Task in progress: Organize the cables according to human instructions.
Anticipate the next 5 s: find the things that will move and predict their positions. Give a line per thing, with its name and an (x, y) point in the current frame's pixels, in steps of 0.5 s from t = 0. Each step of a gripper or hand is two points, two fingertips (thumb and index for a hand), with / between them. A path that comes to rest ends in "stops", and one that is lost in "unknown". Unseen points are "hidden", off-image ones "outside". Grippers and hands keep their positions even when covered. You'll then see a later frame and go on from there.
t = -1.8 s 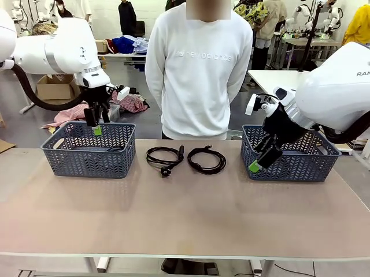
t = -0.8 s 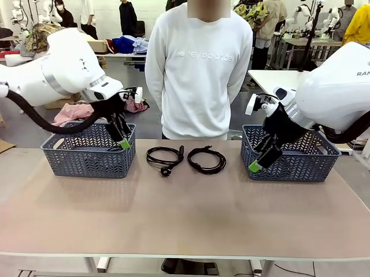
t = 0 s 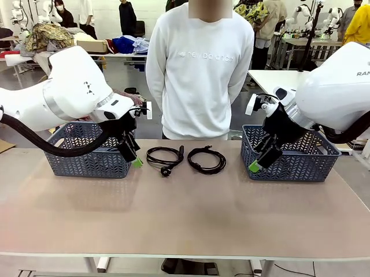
robot's left gripper: (139, 166)/(139, 150) (140, 165)/(139, 149) (140, 165)/(139, 149) (140, 165)/(139, 149) (140, 165)/(139, 149) (140, 165)/(139, 149) (151, 157)/(145, 142) (169, 151)/(160, 138) (174, 150)/(165, 138) (175, 150)/(166, 138) (180, 150)/(170, 140)

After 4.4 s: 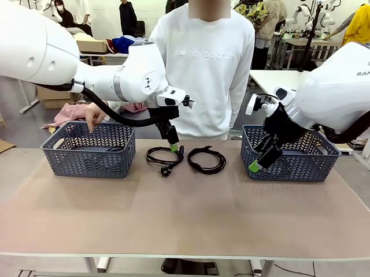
robot's left gripper: (175, 150)/(166, 138) (178, 150)/(169, 139) (187, 151)/(173, 141) (184, 153)/(170, 143) (183, 155)/(168, 145) (183, 155)/(169, 146) (186, 162)/(171, 153) (184, 164)/(170, 154) (182, 165)/(167, 156) stops

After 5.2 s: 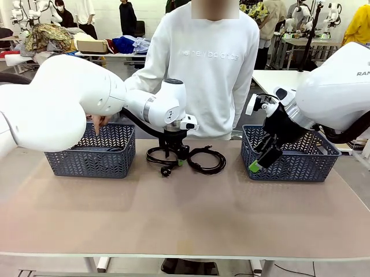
black coiled power cord with plug: (165, 159) (162, 158) (163, 156) (165, 141) (155, 125) (138, 120) (131, 121) (131, 122) (112, 121) (97, 125) (95, 128)
hand on the left: (101, 125)/(98, 135) (102, 126)/(98, 136) (103, 125)/(99, 134) (117, 115)/(114, 121) outside outside outside outside outside outside outside
robot's left gripper: (179, 164)/(170, 159) (176, 162)/(173, 160) (175, 161)/(173, 160) (179, 144)/(176, 143) (165, 130)/(164, 128) (140, 124)/(141, 122) (132, 126)/(132, 124) (134, 127)/(135, 125) (115, 125)/(116, 123) (96, 130)/(98, 128) (95, 134)/(96, 132)

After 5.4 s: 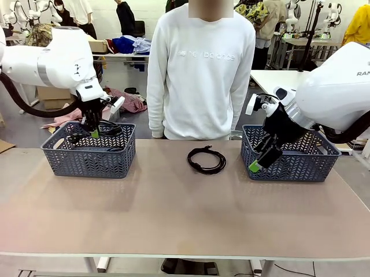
black coiled power cord with plug: (95, 131) (98, 151) stops
robot's left gripper: (95, 137)/(98, 133) (94, 138)/(102, 127) (92, 135)/(103, 123) (93, 134)/(103, 121) (94, 134)/(104, 121) (113, 136)/(116, 123) (135, 152)/(134, 136) (137, 161)/(138, 145) stops

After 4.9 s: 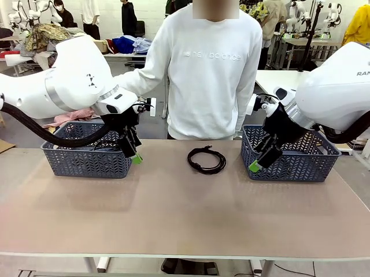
robot's left gripper: (139, 161)/(140, 145) (139, 161)/(140, 145) (139, 161)/(140, 145) (144, 162)/(149, 145) (167, 160)/(180, 145) (171, 157)/(184, 143) (173, 158)/(187, 144) (172, 157)/(190, 146) (180, 158)/(200, 152) (182, 161)/(202, 155) (182, 161)/(203, 155)

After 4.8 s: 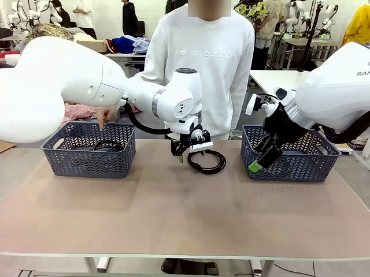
black coiled data cable: (206, 160) (206, 160) (206, 160) (206, 160) (206, 160) (205, 160) (204, 161) (202, 160) (198, 145) (183, 125) (150, 117)
hand on the left: (106, 121)/(101, 130) (106, 122)/(101, 131) (106, 123)/(102, 132) (106, 124)/(102, 133) (106, 125)/(102, 134) (105, 125)/(101, 134) (104, 125)/(100, 134) (104, 125)/(100, 134) (106, 121)/(102, 131) (136, 122)/(131, 126) outside
robot's left gripper: (182, 161)/(203, 155) (181, 160)/(201, 155) (180, 161)/(200, 157) (179, 162)/(199, 159) (177, 163)/(197, 160) (178, 164)/(192, 162) (183, 164)/(186, 163) (183, 163)/(186, 163) (182, 152)/(184, 151) (165, 136)/(167, 135) (131, 126)/(133, 124)

